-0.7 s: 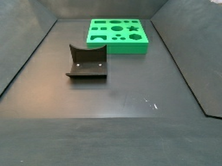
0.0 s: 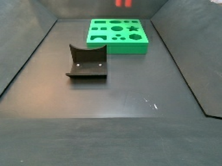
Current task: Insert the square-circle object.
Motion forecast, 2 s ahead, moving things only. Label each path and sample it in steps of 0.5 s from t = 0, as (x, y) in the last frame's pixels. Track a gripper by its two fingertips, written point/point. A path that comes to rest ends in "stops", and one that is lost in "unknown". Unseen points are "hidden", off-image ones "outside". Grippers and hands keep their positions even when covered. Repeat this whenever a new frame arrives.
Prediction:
red square-circle object: (124, 0) (129, 6) (132, 9) (133, 11) (133, 14)
robot gripper: outside outside (124, 8)/(141, 8) (125, 10)/(142, 11) (125, 14)/(141, 14)

